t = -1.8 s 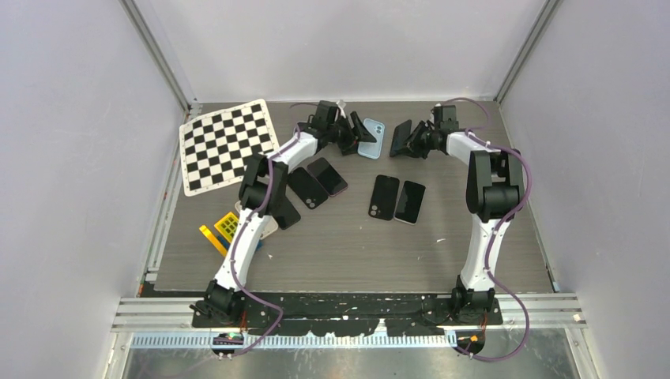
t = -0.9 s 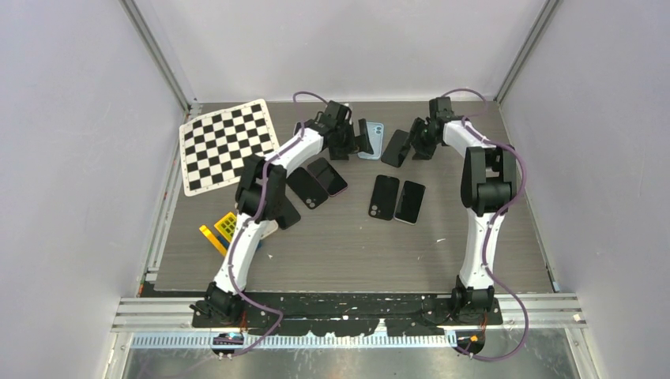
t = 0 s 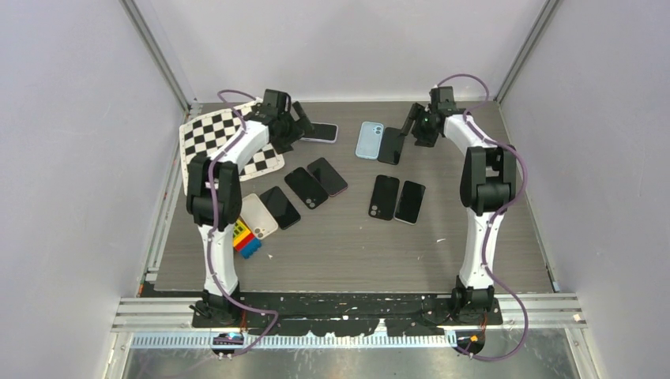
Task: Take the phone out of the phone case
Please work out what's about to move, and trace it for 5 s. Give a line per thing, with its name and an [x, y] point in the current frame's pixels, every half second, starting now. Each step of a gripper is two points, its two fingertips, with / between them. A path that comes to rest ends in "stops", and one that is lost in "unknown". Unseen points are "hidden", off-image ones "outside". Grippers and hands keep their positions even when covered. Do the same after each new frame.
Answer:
phone in lavender case: [318, 132] [318, 132] [317, 131] [318, 132] [323, 134] [326, 135] [321, 134] [320, 134] [321, 133] [326, 138] [340, 153]
robot's left gripper: [294, 148]/[316, 132] [294, 142]/[312, 126] [296, 138]/[313, 122] [297, 138]/[314, 123] [312, 140]/[322, 129] [322, 150]/[329, 138] [300, 156]/[311, 143] [292, 150]/[305, 138] [289, 153]/[303, 141] [286, 152]/[300, 140] [283, 153]/[297, 142]
robot's right gripper: [399, 136]/[415, 143] [391, 122]/[407, 130] [339, 124]/[349, 130] [328, 122]/[337, 128] [333, 141]/[341, 142] [324, 150]/[346, 146] [325, 156]/[347, 144] [327, 153]/[348, 140] [326, 152]/[344, 138] [329, 151]/[343, 139] [339, 165]/[357, 156]

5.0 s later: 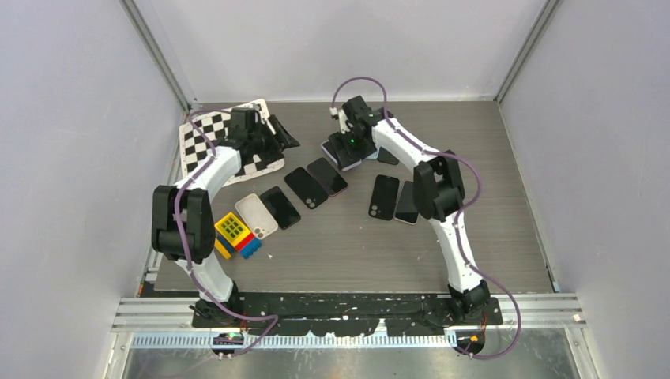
phone in lavender case: [341, 154] [350, 184] [352, 228] [350, 243] [351, 245] [351, 245] [339, 223] [325, 200] [313, 186] [311, 184] [299, 156]
robot's left gripper: [283, 155]/[297, 143] [289, 174]/[301, 162] [289, 177]/[301, 165] [286, 178]/[299, 166] [283, 178]/[297, 166] [279, 178]/[293, 166] [284, 184]/[297, 171] [299, 189]/[312, 178] [311, 180]/[319, 172] [312, 177]/[313, 175] [305, 157]/[307, 156]
robot's right gripper: [341, 168]/[359, 160] [350, 190]/[371, 188] [353, 243]/[373, 237] [351, 262]/[373, 250] [344, 255]/[368, 239] [342, 252]/[363, 239] [331, 232]/[353, 221] [315, 207]/[337, 198] [301, 193]/[323, 186] [301, 195]/[323, 189] [309, 184]/[334, 179]

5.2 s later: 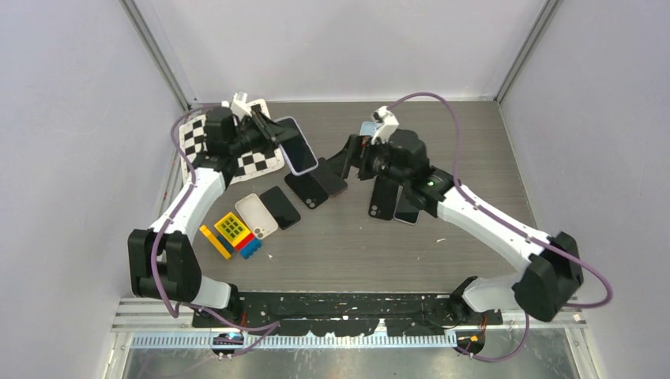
phone in lavender case: [295, 146] [294, 103] [294, 101] [295, 101] [294, 104] [298, 107] [304, 110] [302, 111] [299, 112] [299, 114] [300, 119]
robot's left gripper: [296, 134]/[297, 132] [293, 89]/[292, 86] [294, 87]/[292, 84] [294, 88]/[293, 85] [293, 92]/[292, 89] [291, 96]/[290, 93] [301, 98]/[300, 95] [301, 101]/[300, 97] [299, 101]/[298, 98] [299, 103]/[298, 100] [301, 109]/[300, 106]
robot's right gripper: [325, 164]/[348, 162] [315, 140]/[330, 138] [301, 124]/[310, 122] [299, 130]/[302, 130] [299, 129]/[302, 129] [304, 131]/[308, 131] [307, 154]/[323, 150] [300, 139]/[309, 133] [301, 133]/[304, 133] [301, 139]/[306, 135] [314, 141]/[316, 140]

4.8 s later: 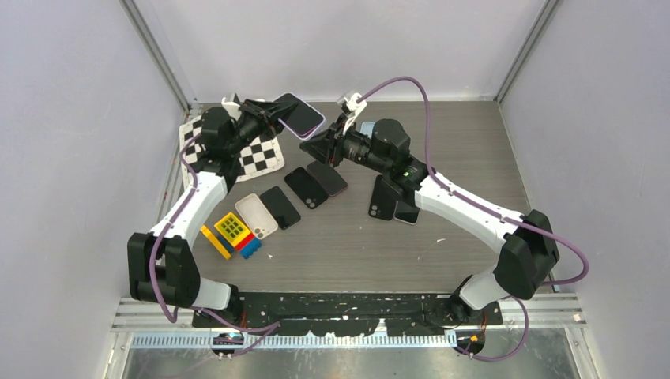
phone in lavender case: [299, 116] [301, 122] [301, 133] [301, 144] [302, 146] [305, 146] [302, 139] [298, 136] [295, 135] [296, 135] [299, 139]
robot's left gripper: [297, 106]/[296, 102] [300, 110]/[299, 107] [309, 124]/[309, 123] [310, 132]/[310, 132] [311, 128]/[310, 127] [323, 131]/[323, 129] [320, 126]/[319, 124] [313, 120]/[312, 119] [311, 119]/[311, 118] [311, 117]/[310, 116] [315, 124]/[314, 123]
robot's right gripper: [304, 143]/[309, 138] [317, 154]/[333, 141] [328, 174]/[334, 159] [318, 180]/[321, 173] [315, 176]/[316, 175] [312, 180]/[312, 179] [318, 177]/[327, 164] [305, 180]/[313, 164] [298, 171]/[301, 166] [297, 168]/[298, 167] [297, 176]/[298, 174]

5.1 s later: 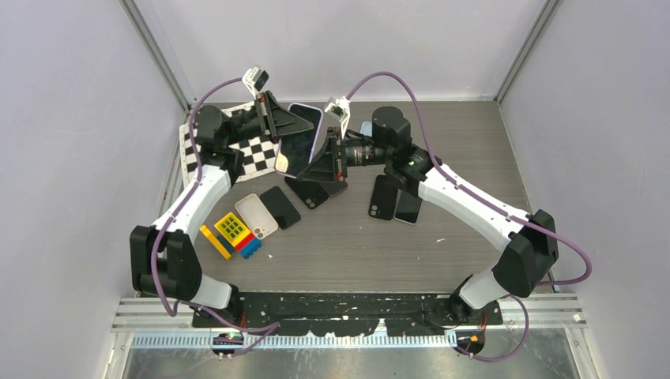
robot's left gripper: [316, 126]/[315, 125] [318, 129]/[318, 127] [320, 132]/[319, 130] [320, 133]/[319, 130] [320, 133]/[319, 130] [316, 133]/[316, 130] [313, 130]/[311, 125] [308, 135]/[307, 132] [304, 132]/[302, 129] [302, 139]/[300, 136] [300, 138]/[298, 134]
robot's right gripper: [298, 178]/[299, 175] [300, 180]/[301, 176] [300, 182]/[302, 178] [300, 182]/[302, 178] [300, 181]/[302, 177] [301, 180]/[304, 174] [301, 174]/[306, 166] [300, 166]/[310, 154] [288, 146]/[293, 142] [292, 163]/[294, 162] [294, 161]/[297, 160]

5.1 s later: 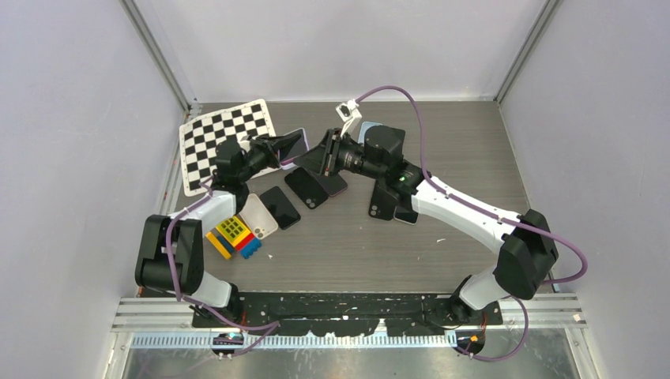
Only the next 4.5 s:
phone in lavender case: [293, 148] [293, 148] [289, 144] [296, 135] [303, 126] [312, 113] [317, 102] [320, 95] [318, 96] [315, 98]
robot's left gripper: [300, 137]/[298, 134] [298, 137]/[297, 133] [293, 133]/[291, 130] [294, 124]/[293, 120] [292, 114]/[292, 111] [302, 131]/[304, 115] [302, 132]/[305, 123] [306, 129]/[308, 122] [307, 126]/[309, 122] [308, 123]/[310, 119]
robot's right gripper: [295, 160]/[298, 159] [298, 157]/[304, 156] [298, 149]/[304, 152] [294, 142]/[300, 146] [294, 142]/[295, 143] [316, 126]/[317, 127] [325, 112]/[325, 113] [323, 108]/[322, 110] [320, 107]/[320, 108] [317, 108]/[317, 109]

